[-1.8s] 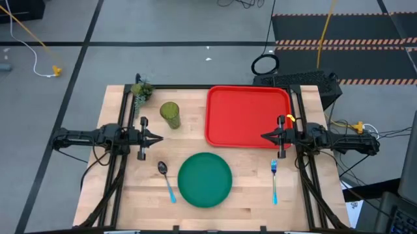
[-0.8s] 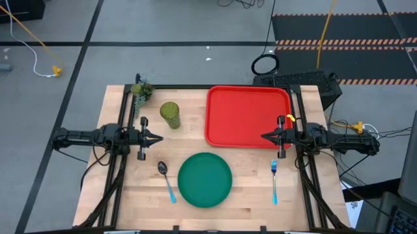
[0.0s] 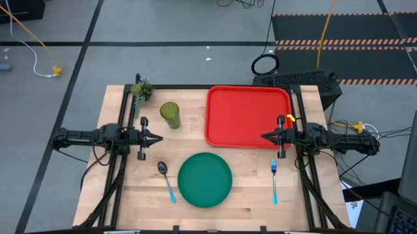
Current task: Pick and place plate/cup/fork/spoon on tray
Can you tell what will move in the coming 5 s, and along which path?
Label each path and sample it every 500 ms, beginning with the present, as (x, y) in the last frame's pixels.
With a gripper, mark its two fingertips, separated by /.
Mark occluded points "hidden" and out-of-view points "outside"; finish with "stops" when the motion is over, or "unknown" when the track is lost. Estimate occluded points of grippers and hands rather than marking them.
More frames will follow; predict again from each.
robot's left gripper: (163, 139)/(163, 140) (163, 139)/(163, 140) (163, 139)/(163, 140) (163, 138)/(162, 139) (155, 131)/(155, 132) (164, 129)/(164, 130) (175, 122)/(175, 124) (176, 117)/(176, 118) (178, 119)/(179, 127) (174, 111)/(176, 122) (172, 112)/(174, 122)

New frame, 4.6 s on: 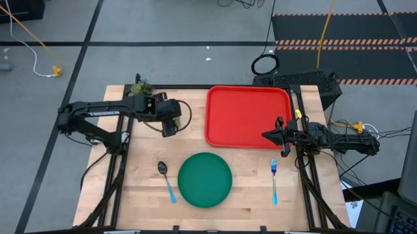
green translucent cup: (171, 115) hidden hidden hidden hidden (195, 91) (205, 81) (218, 82) hidden hidden hidden
robot's left gripper: (172, 110)/(175, 120) (171, 113)/(173, 122) (172, 115)/(173, 123) (173, 120)/(173, 121) (180, 117)/(180, 117) (191, 98)/(191, 99) (201, 89)/(201, 89) (219, 90)/(219, 90) (218, 98)/(218, 99) stops

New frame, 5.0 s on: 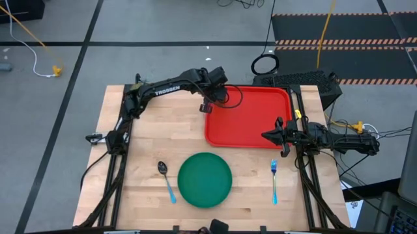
robot's left gripper: (215, 97)/(215, 98) (215, 93)/(215, 96) (218, 89)/(218, 95) (219, 85)/(219, 92) (217, 114)/(217, 121) (220, 134)/(220, 141) (214, 139)/(214, 145) (198, 136)/(199, 143) stops
robot's right gripper: (262, 135)/(262, 135) (262, 135)/(262, 135) (262, 135)/(262, 135) (262, 135)/(262, 135) (260, 141)/(260, 141) (256, 156)/(256, 156) (245, 175)/(245, 175) (234, 188)/(232, 184) (228, 202)/(224, 194) (226, 206)/(221, 197) (226, 201)/(222, 195)

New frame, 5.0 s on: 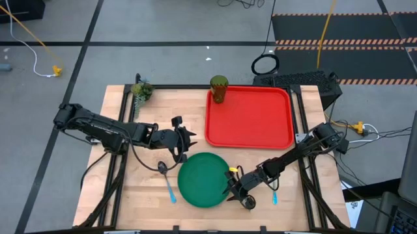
green round plate: (205, 179) (208, 177) (209, 174) (213, 172) (217, 167) (220, 157) (225, 147) (234, 136) (241, 129) (246, 124) (248, 121)
robot's left gripper: (196, 135)/(197, 142) (197, 134)/(198, 141) (198, 134)/(198, 141) (198, 134)/(198, 141) (197, 137)/(198, 144) (197, 145)/(197, 153) (196, 149)/(197, 156) stops
robot's right gripper: (226, 201)/(222, 195) (227, 197)/(225, 195) (226, 196)/(226, 196) (227, 197)/(227, 197) (232, 189)/(232, 189) (234, 181)/(234, 181) (233, 170)/(233, 170) (235, 160)/(235, 160) (237, 153)/(237, 153) (239, 145)/(239, 145) (237, 141)/(237, 141)

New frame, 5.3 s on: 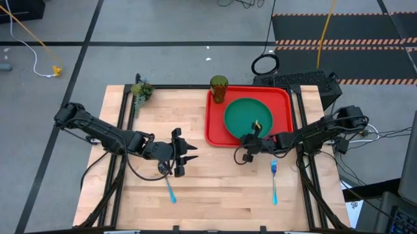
green round plate: (248, 120) (248, 119) (248, 119) (248, 119) (248, 119) (248, 119) (247, 118) (243, 118) (240, 118) stops
robot's right gripper: (238, 139)/(238, 139) (237, 138)/(237, 137) (237, 138)/(237, 137) (251, 130)/(252, 129) (267, 126)/(268, 126) (276, 123)/(276, 122) (271, 126)/(272, 126) (265, 125)/(265, 125) (260, 136)/(261, 135) (267, 146)/(268, 146) (273, 169)/(274, 169)

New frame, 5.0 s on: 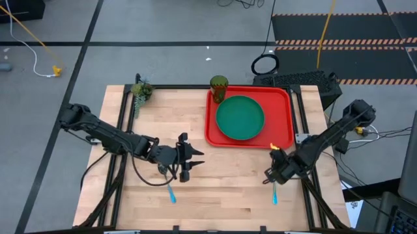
iridescent blue fork: (274, 182) (273, 184) (272, 185) (270, 187) (268, 188) (268, 189) (268, 189) (268, 189) (272, 187) (273, 182) (272, 180)
robot's right gripper: (273, 169)/(274, 169) (271, 179)/(271, 178) (271, 179)/(271, 178) (269, 180)/(272, 177) (266, 184)/(271, 181) (266, 184)/(271, 182) (266, 186)/(271, 183) (268, 183)/(271, 180) (268, 179)/(270, 178) (266, 174)/(267, 174) (265, 176)/(266, 174)

